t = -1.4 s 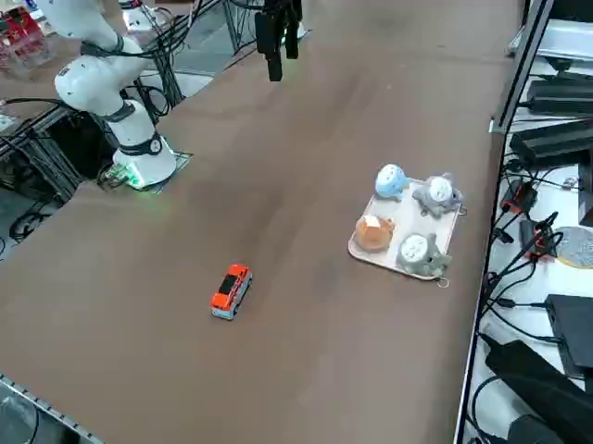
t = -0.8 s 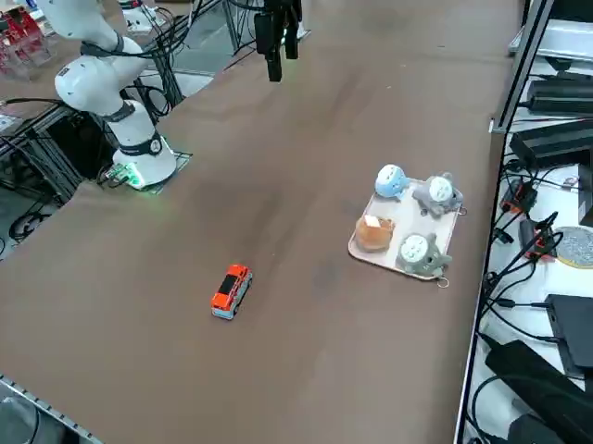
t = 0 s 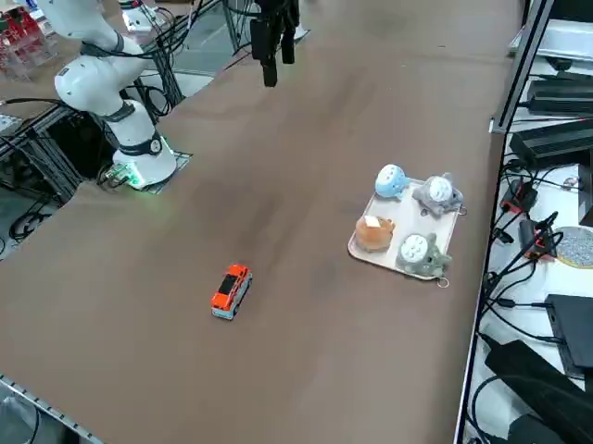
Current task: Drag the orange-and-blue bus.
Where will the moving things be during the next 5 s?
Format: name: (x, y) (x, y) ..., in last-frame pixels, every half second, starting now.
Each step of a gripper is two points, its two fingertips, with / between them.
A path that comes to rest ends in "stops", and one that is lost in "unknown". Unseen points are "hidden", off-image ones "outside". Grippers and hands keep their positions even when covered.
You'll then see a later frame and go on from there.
orange-and-blue toy bus: (232, 291) (232, 291) (232, 291) (232, 291) (232, 291) (232, 291) (232, 291) (232, 291) (234, 289) (242, 279) (250, 269)
gripper: (271, 86)/(288, 64) (262, 88)/(281, 67) (205, 110)/(239, 90) (199, 156)/(245, 149) (214, 216)/(257, 222) (203, 265)/(240, 273) (204, 274)/(239, 283) (212, 281)/(246, 290) (217, 283)/(244, 291) (222, 284)/(243, 290) (228, 275)/(249, 282)

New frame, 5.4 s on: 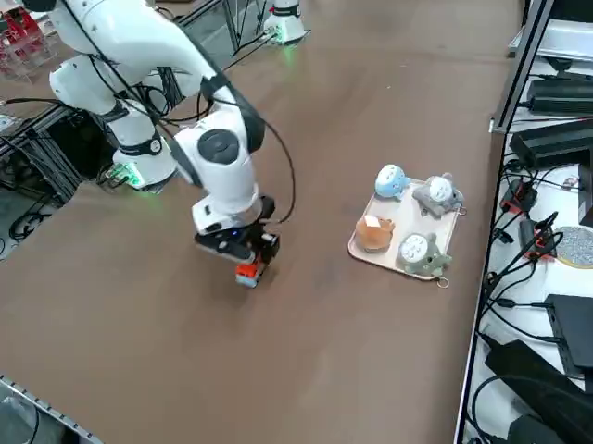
orange-and-blue toy bus: (256, 262) (279, 231) (293, 212) (307, 191) (321, 169) (329, 155) (335, 145) (339, 137) stops
gripper: (245, 255)/(266, 262) (271, 226)/(290, 233) (286, 204)/(304, 211) (299, 188)/(316, 193) (315, 164)/(332, 169) (325, 147)/(341, 151) (330, 138)/(346, 142) (333, 133)/(348, 136) (329, 130)/(354, 136) (329, 123)/(355, 130) (317, 109)/(345, 116)

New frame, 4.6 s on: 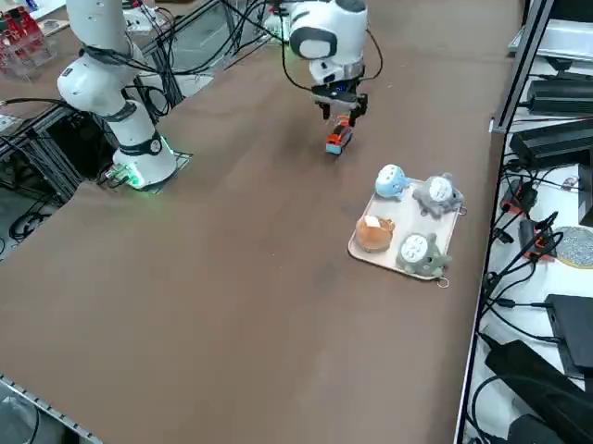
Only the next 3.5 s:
gripper: (326, 119)/(353, 126) (315, 108)/(344, 115) (301, 113)/(333, 114) (288, 122)/(317, 110) (282, 117)/(304, 96) (284, 80)/(299, 61) (272, 62)/(284, 44) (270, 65)/(283, 46)

